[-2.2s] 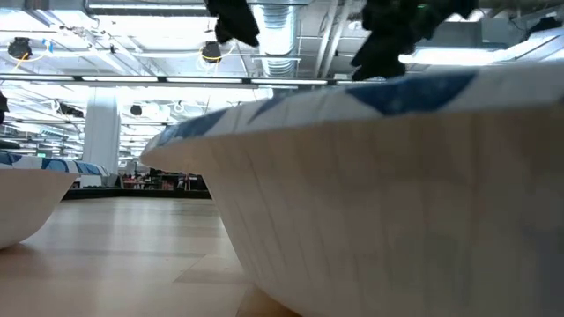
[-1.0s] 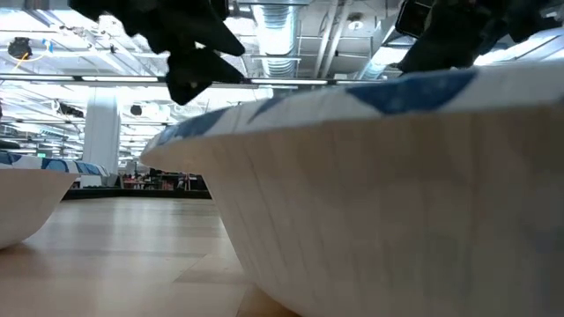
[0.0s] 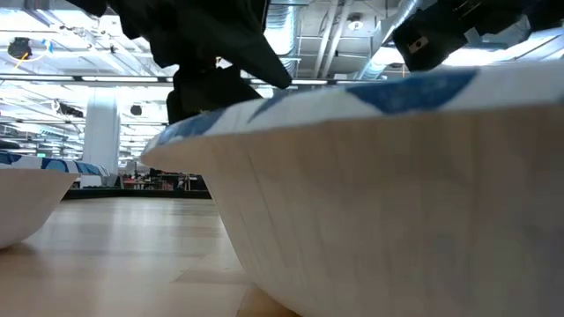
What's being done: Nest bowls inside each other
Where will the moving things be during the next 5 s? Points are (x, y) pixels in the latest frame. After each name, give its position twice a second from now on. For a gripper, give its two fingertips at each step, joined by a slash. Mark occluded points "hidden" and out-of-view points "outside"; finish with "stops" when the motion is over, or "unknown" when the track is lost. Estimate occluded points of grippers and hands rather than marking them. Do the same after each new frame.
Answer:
blue-patterned paper bowl: (414, 194) (414, 194) (414, 194) (414, 194) (414, 194) (423, 180) (430, 164) (405, 165) (360, 155) (316, 112) (292, 134)
robot's left gripper: (272, 114)/(280, 82) (250, 143)/(256, 117) (258, 138)/(267, 112) (249, 139)/(246, 116) (287, 129)/(285, 107) (325, 203)/(326, 188) (329, 189)/(329, 189) (336, 158)/(336, 158) (305, 123)/(305, 123) (278, 90)/(278, 90) (253, 115)/(253, 115)
robot's right gripper: outside/(415, 28) outside/(416, 25) outside/(416, 25) (465, 9)/(420, 38) (439, 22)/(402, 47) (439, 32)/(404, 57) (452, 38)/(414, 63) (461, 30)/(420, 58) (402, 27)/(387, 44) (399, 75)/(395, 83) (384, 90)/(387, 93)

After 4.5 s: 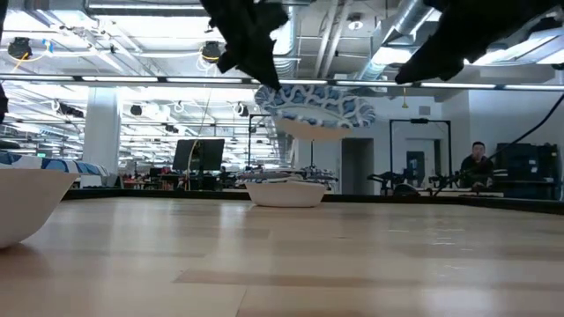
blue-patterned paper bowl: (316, 112) (292, 134) (288, 145) (295, 167) (297, 180) stops
robot's left gripper: (278, 90)/(278, 90) (253, 115)/(253, 115) (257, 122)/(257, 122) (262, 153)/(266, 152) (274, 132)/(280, 128) (261, 58)/(264, 51) (213, 15)/(219, 9) (206, 18)/(211, 13) outside outside outside
robot's right gripper: (399, 75)/(395, 83) (384, 90)/(387, 93) (376, 85)/(381, 90) (373, 82)/(378, 89) (373, 81)/(377, 88) (374, 78)/(376, 88) (309, 85)/(314, 101) (247, 90)/(251, 107) (164, 35)/(178, 64) (157, 40)/(174, 68) (105, 84)/(131, 111)

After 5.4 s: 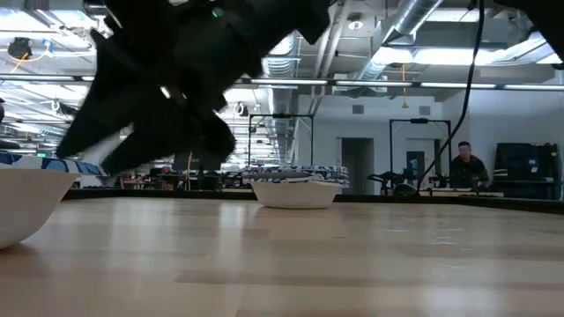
blue-patterned paper bowl: (26, 195) (26, 195) (16, 193) (14, 191) (36, 189) (55, 190) (68, 194) (85, 197) (86, 188) (91, 155) (87, 168)
robot's right gripper: (62, 148)/(100, 169) (79, 148)/(109, 164) (70, 155)/(96, 170) (77, 155)/(108, 175) (28, 172)/(82, 202) (61, 144)/(100, 168) (97, 128)/(124, 145) (148, 157)/(165, 163) (156, 162)/(171, 169) (156, 178)/(171, 182) (149, 174)/(165, 178)

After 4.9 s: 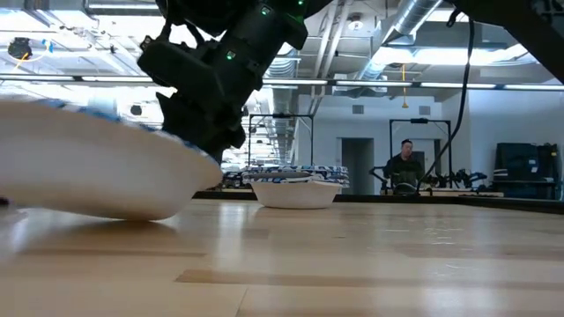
blue-patterned paper bowl: (90, 160) (76, 197) (76, 197) (76, 197) (76, 197) (76, 197) (76, 197) (76, 197) (87, 194) (134, 152) (203, 99)
robot's right gripper: (154, 177)/(169, 180) (139, 144)/(155, 151) (138, 129)/(152, 136) (144, 151)/(159, 156) (142, 148)/(157, 153) (141, 147)/(155, 153) (141, 168)/(159, 173) (140, 174)/(159, 179) (151, 199)/(162, 199) (179, 170)/(180, 170) (243, 94)/(243, 94)

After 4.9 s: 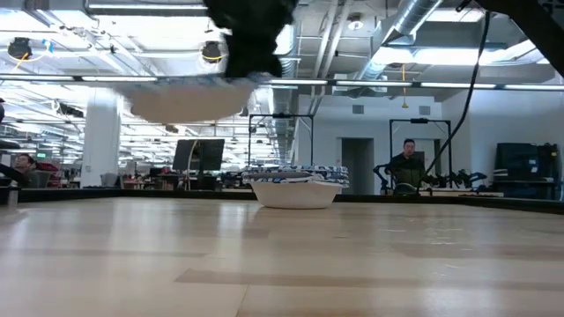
blue-patterned paper bowl: (297, 180) (297, 180) (297, 180) (297, 180) (297, 180) (293, 181) (287, 181) (280, 180) (271, 180) (271, 180) (267, 180)
blue-patterned paper bowl: (187, 99) (269, 101) (287, 124) (299, 141) (300, 151) (294, 151) (290, 154) (284, 155) (267, 149) (256, 144) (260, 164)
stack of paper bowls: (295, 190) (295, 190) (295, 190) (295, 190) (295, 190) (292, 190) (286, 190) (279, 190) (271, 190) stops
robot's left gripper: outside outside outside (186, 3)/outside (201, 13)/(200, 5) (201, 13)/(199, 6) (197, 19)/(194, 14) (196, 24)/(192, 19) stops
robot's right gripper: (221, 95)/(221, 95) (287, 97)/(287, 98) (307, 126)/(307, 126) (303, 134)/(303, 135) (301, 137)/(302, 138) (290, 133)/(291, 134) (281, 130)/(284, 130) (292, 138)/(292, 138) (281, 133)/(281, 133) (270, 133)/(270, 133) (271, 155)/(274, 157)

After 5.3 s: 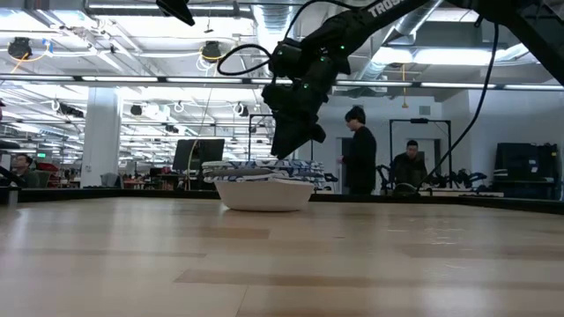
robot's left gripper: (194, 25)/(190, 20) (194, 26)/(192, 21) (180, 39)/(181, 33) outside outside outside outside outside outside outside outside
robot's right gripper: (271, 154)/(277, 158) (275, 123)/(282, 129) (305, 13)/(308, 24) outside outside outside outside outside (406, 9)/(394, 26) (403, 12)/(393, 28) (404, 9)/(395, 24)

